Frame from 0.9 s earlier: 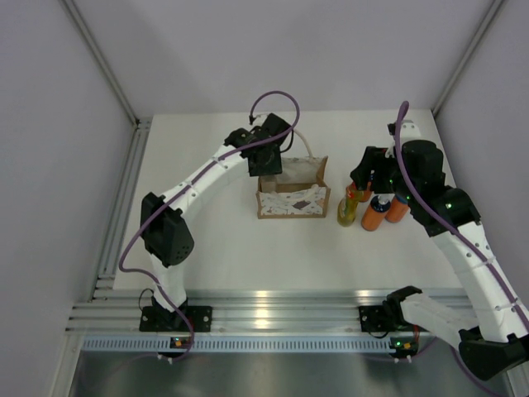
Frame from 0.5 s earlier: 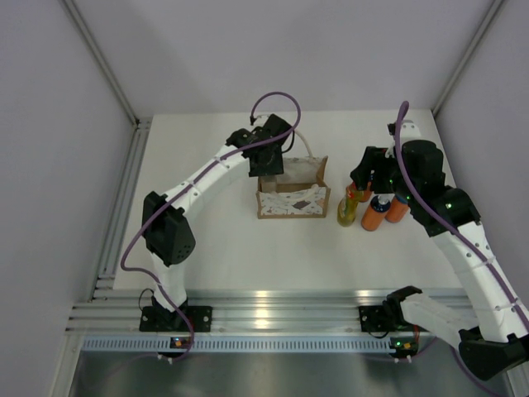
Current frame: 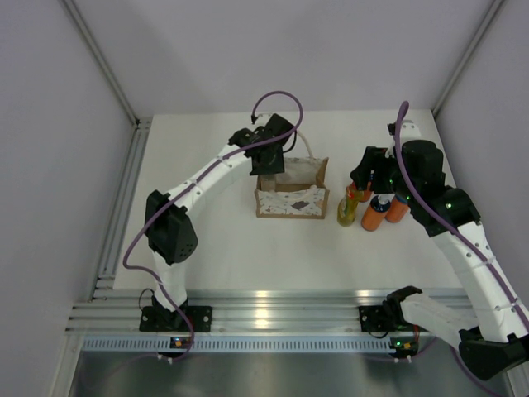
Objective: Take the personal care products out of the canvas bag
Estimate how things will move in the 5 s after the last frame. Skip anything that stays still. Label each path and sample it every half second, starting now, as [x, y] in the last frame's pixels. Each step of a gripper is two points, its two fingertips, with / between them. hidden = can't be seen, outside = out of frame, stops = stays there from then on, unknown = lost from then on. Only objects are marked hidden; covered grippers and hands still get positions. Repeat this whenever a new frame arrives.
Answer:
clear bottle with dark cap: [269, 186] [269, 188] [269, 188] [270, 187] [273, 181] [274, 165] [255, 143] [207, 154] [206, 190] [211, 197] [213, 199]
robot's left gripper: [259, 172]/[274, 170] [259, 179]/[276, 178] [260, 180]/[276, 180] [262, 180]/[276, 179] [265, 177]/[280, 176] [266, 162]/[282, 161] [244, 138]/[261, 135] [190, 145]/[206, 139] [196, 183]/[211, 179] [201, 197]/[216, 193] [200, 193]/[222, 187]
robot's right gripper: [353, 173]/[372, 173] [353, 173]/[372, 173] [353, 174]/[372, 173] [353, 174]/[372, 173] [352, 174]/[371, 173] [352, 174]/[372, 173] [351, 174]/[371, 173] [353, 164]/[373, 163] [372, 158]/[398, 155] [384, 176]/[416, 173] [387, 179]/[422, 176]

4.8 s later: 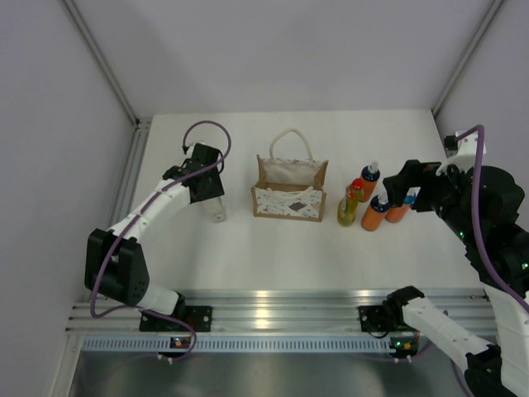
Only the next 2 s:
robot's left gripper: [203, 195]/[217, 192] [197, 189]/[224, 182] [164, 163]/[197, 153] [127, 194]/[163, 181] [118, 224]/[155, 213]
robot's right gripper: [385, 179]/[419, 176] [388, 179]/[423, 177] [393, 177]/[431, 176] [409, 204]/[450, 204] [418, 223]/[459, 224]

